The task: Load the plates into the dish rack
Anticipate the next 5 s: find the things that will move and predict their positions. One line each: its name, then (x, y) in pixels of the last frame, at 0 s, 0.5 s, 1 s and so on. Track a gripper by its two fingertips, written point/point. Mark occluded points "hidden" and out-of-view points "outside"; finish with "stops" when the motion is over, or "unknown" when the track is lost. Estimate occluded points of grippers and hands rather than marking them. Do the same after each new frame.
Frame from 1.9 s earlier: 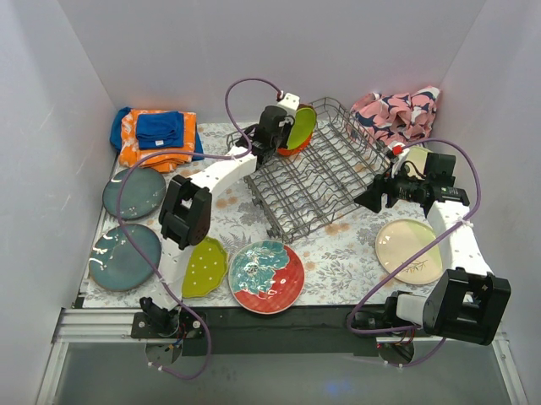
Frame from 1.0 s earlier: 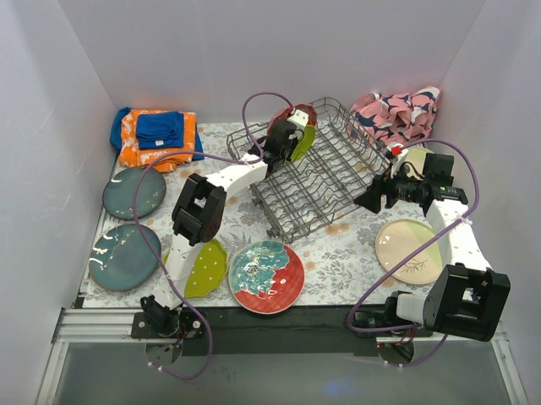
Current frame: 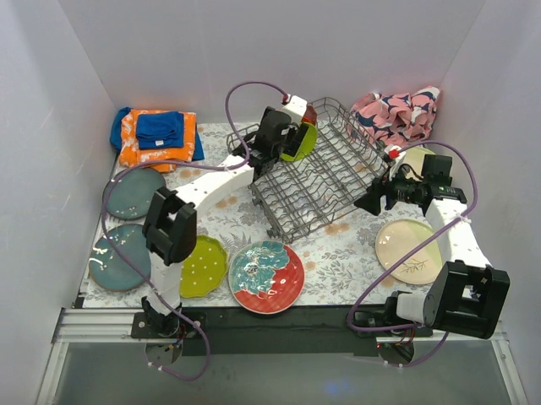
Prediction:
robot's left gripper: (272, 129)/(293, 138) (240, 165)/(265, 173) (226, 226)/(247, 225) (227, 238)/(245, 231) (225, 248)/(240, 237) (222, 252)/(236, 240) (222, 257)/(236, 244) (222, 258)/(235, 245) (220, 265)/(234, 250) (216, 275)/(231, 257) (226, 281)/(240, 264)
robot's right gripper: (354, 202)/(366, 189) (340, 221)/(347, 203) (316, 272)/(307, 247) (320, 282)/(305, 259) (313, 302)/(294, 284) (296, 297)/(284, 282) (294, 296)/(290, 291) (292, 295)/(292, 294) (286, 297)/(285, 296) (281, 294)/(280, 294) (277, 289)/(277, 288)

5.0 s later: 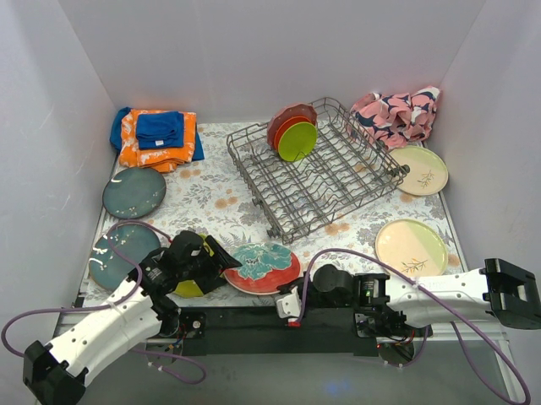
red plate with teal flower: (262, 269) (265, 266) (264, 267) (253, 281) (258, 250) (271, 202) (286, 161) (297, 138) (295, 132) (297, 134) (301, 139)
robot's left gripper: (226, 281)/(241, 264) (237, 276)/(245, 267) (238, 273)/(239, 271) (226, 281)/(228, 280) (224, 256)/(226, 255) (246, 191)/(248, 192) (264, 135)/(267, 137) (282, 125)/(284, 127) (284, 116)/(286, 118) (288, 116)/(290, 118) (295, 122)/(297, 124)
robot's right gripper: (277, 289)/(277, 288) (274, 287)/(274, 287) (272, 295)/(271, 292) (272, 306)/(265, 271) (282, 194)/(301, 168) (339, 153)/(355, 141) (353, 192)/(362, 184) (355, 191)/(365, 181) stops

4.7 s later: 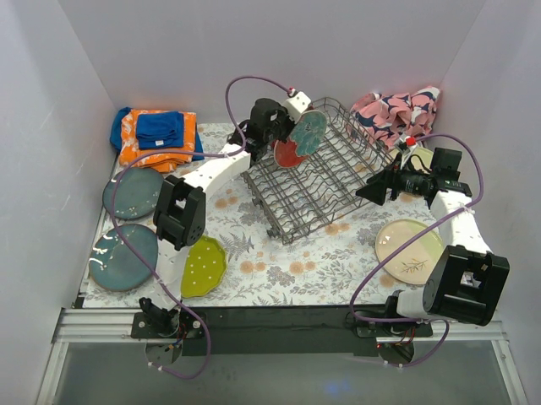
cream and green plate with sprig: (412, 251) (412, 251) (412, 251) (412, 251) (412, 251) (412, 251) (412, 251) (412, 251) (410, 251) (391, 247) (359, 248)
robot's left gripper: (292, 120)/(294, 122) (295, 123)/(297, 125) (295, 112)/(303, 120) (290, 100)/(304, 111) (254, 109)/(277, 118) (220, 199)/(241, 200) (223, 223)/(241, 221) (226, 232)/(242, 229) (225, 236)/(241, 233) (228, 240)/(243, 237) (230, 247)/(243, 242)
robot's right gripper: (356, 191)/(366, 180) (356, 190)/(367, 180) (356, 190)/(366, 180) (357, 190)/(367, 180) (357, 192)/(369, 182) (362, 196)/(376, 183) (386, 240)/(401, 223) (372, 261)/(379, 248) (372, 260)/(378, 250) (368, 261)/(369, 259) (345, 276)/(345, 275)

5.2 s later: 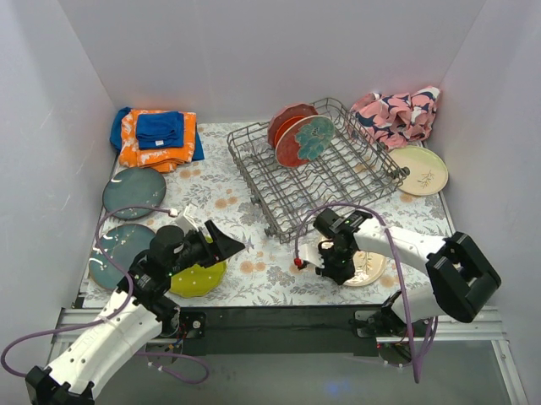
cream and green plate with sprig: (352, 254) (323, 267) (321, 272) (321, 272) (321, 272) (320, 275) (320, 280) (318, 284) (314, 284) (311, 284) (309, 285)
robot's left gripper: (231, 251)/(244, 245) (236, 267)/(247, 256) (244, 272)/(255, 261) (256, 276)/(268, 267) (261, 281)/(273, 274) (262, 281)/(275, 274) (265, 278)/(277, 273) (270, 280)/(281, 277) (276, 281)/(287, 278) (279, 282)/(286, 280) (278, 287)/(283, 286)
robot's right gripper: (338, 283)/(338, 282) (309, 298)/(309, 297) (302, 284)/(299, 274) (347, 249)/(354, 233) (351, 260)/(355, 250) (347, 257)/(348, 254) (343, 255)/(344, 255) (335, 255)/(335, 254) (329, 250)/(329, 250) (320, 249)/(320, 249) (312, 246)/(312, 246)

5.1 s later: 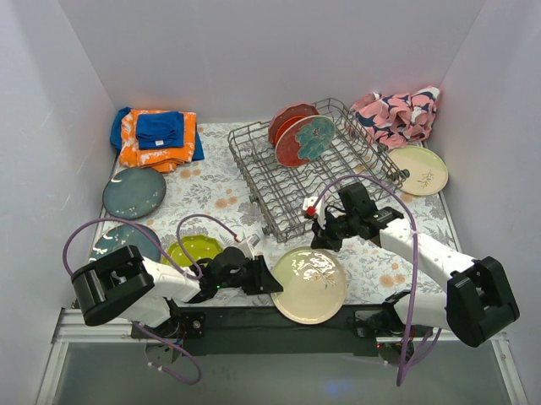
cream and green plate with sprig: (309, 285) (308, 285) (301, 285) (294, 284) (287, 284) (290, 257) (291, 203) (297, 159) (304, 144) (305, 142) (304, 140)
robot's left gripper: (278, 288)/(283, 287) (281, 291)/(285, 290) (283, 281)/(286, 281) (277, 278)/(280, 279) (272, 271)/(275, 273) (274, 249)/(278, 252) (279, 192)/(283, 194) (284, 142)/(288, 144) (298, 124)/(302, 126) (304, 120)/(307, 123) (305, 121)/(308, 124)
robot's right gripper: (310, 246)/(310, 246) (302, 246)/(302, 246) (297, 254)/(297, 254) (317, 242)/(322, 221) (338, 223)/(348, 206) (352, 215)/(365, 200) stops

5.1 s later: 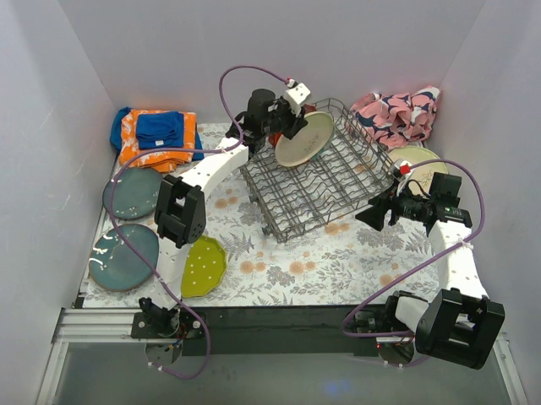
robot's left gripper: (305, 119)/(308, 123) (307, 123)/(310, 127) (310, 129)/(313, 133) (313, 121)/(320, 130) (309, 104)/(321, 117) (273, 113)/(293, 127) (211, 197)/(234, 199) (176, 217)/(197, 213) (170, 224)/(190, 220) (170, 225)/(189, 220) (182, 229)/(200, 223)
robot's right gripper: (356, 214)/(368, 201) (356, 214)/(368, 201) (356, 214)/(368, 202) (356, 214)/(368, 202) (356, 214)/(368, 201) (353, 217)/(365, 203) (303, 232)/(304, 209) (234, 255)/(234, 236) (213, 257)/(223, 243) (217, 248)/(219, 246) (218, 238)/(218, 238)

